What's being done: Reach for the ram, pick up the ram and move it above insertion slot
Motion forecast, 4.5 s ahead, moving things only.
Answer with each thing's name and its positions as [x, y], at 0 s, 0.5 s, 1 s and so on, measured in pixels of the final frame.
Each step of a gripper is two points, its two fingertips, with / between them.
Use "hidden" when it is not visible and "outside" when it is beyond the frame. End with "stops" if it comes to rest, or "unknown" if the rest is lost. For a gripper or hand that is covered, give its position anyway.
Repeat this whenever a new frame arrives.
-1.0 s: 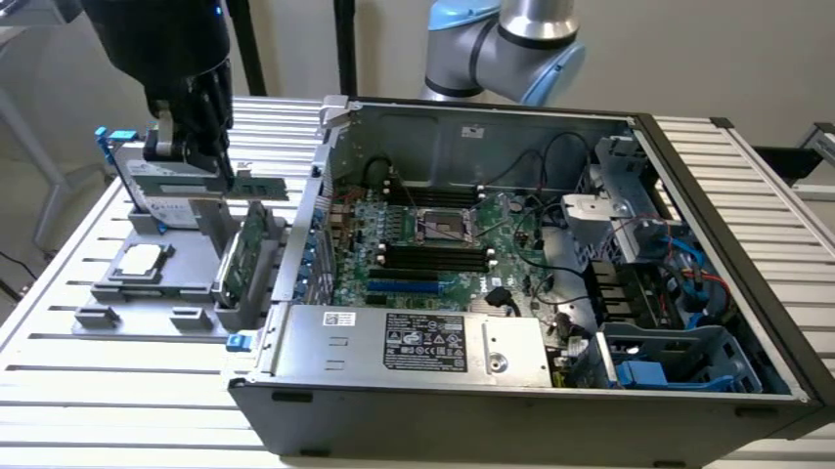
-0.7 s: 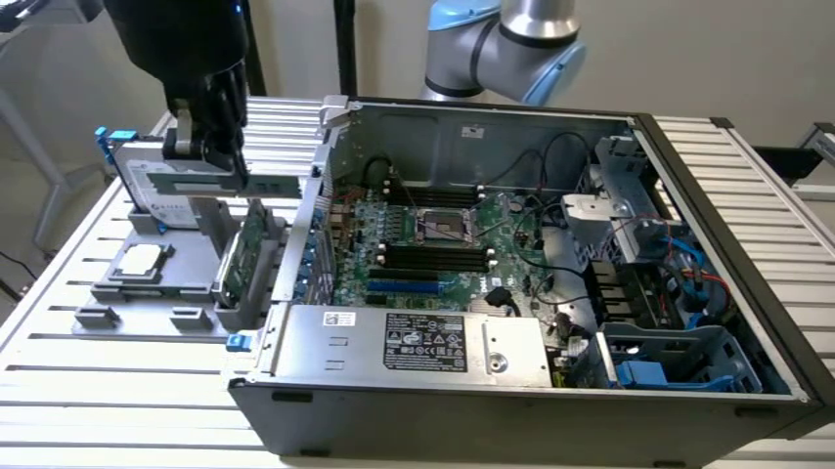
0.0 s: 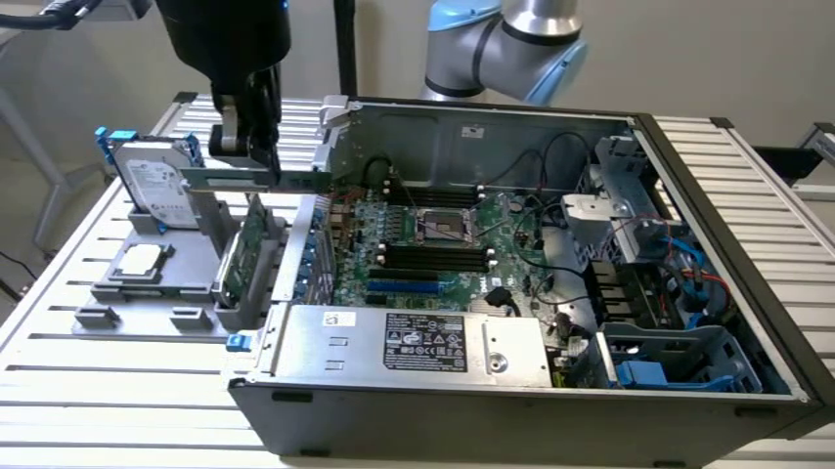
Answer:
green RAM stick: [256, 181] [282, 179] [306, 177] [331, 175] [356, 175] [373, 170] [394, 165] [410, 158] [424, 152] [432, 149]
gripper: [268, 179]/[267, 182] [292, 176]/[291, 179] [317, 175]/[317, 178] [343, 174]/[343, 176] [368, 172]/[368, 175] [389, 169]/[389, 172] [406, 164]/[407, 166] [422, 157]/[422, 160] [435, 150]/[435, 152] [448, 145]/[449, 147]

